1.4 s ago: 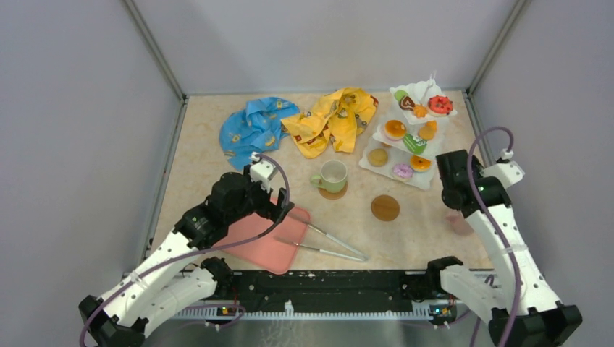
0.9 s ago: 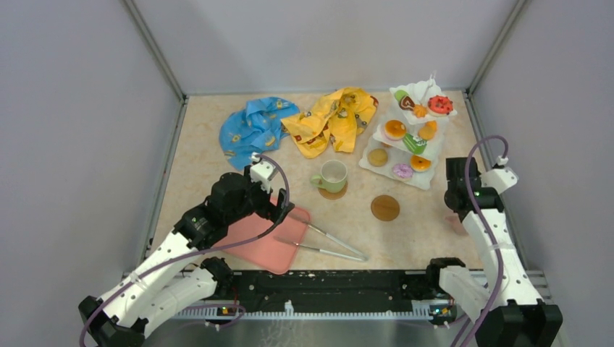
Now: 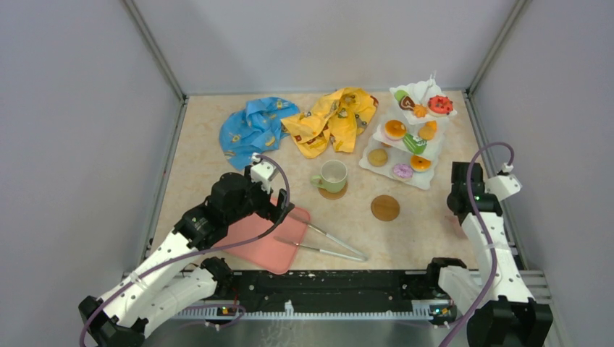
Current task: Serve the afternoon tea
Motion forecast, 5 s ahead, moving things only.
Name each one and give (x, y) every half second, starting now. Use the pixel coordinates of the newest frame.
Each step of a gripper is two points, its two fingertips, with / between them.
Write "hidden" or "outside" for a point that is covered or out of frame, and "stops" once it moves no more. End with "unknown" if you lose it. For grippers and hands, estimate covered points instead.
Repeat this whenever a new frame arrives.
pink mug: (460, 221) (454, 220) (439, 215) (434, 211) (434, 208) (434, 209) (434, 211) (434, 211) (427, 211) (415, 207) (404, 204)
robot's left gripper: (272, 188)/(293, 205) (272, 188)/(293, 205) (272, 189)/(294, 205) (272, 189)/(294, 205) (272, 189)/(294, 205) (272, 189)/(294, 205) (272, 189)/(294, 205) (272, 189)/(294, 205) (271, 189)/(293, 205) (271, 188)/(293, 205) (259, 182)/(284, 197)
robot's right gripper: (468, 204)/(468, 204) (458, 201)/(458, 201) (446, 199)/(446, 199) (441, 193)/(441, 193) (434, 191)/(437, 193) (430, 189)/(433, 191) (429, 192)/(433, 195) (430, 195)/(432, 196) (420, 198)/(421, 198) (412, 197)/(413, 197) (396, 191)/(397, 190)

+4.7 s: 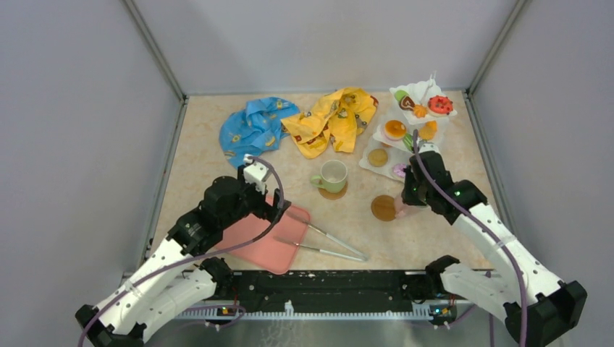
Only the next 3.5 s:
pink mug: (410, 204) (399, 203) (391, 203) stops
robot's left gripper: (267, 186)/(290, 202) (256, 180)/(281, 195) (249, 178)/(276, 191) (249, 178)/(276, 191) (249, 178)/(276, 191) (249, 179)/(276, 192) (248, 178)/(275, 191) (256, 170)/(282, 185)
robot's right gripper: (404, 193)/(405, 193) (391, 191)/(391, 191) (382, 197)/(383, 197) (380, 195)/(381, 195) (380, 196)/(381, 196) (379, 195)/(382, 194) (374, 186)/(385, 183) (378, 177)/(407, 172)

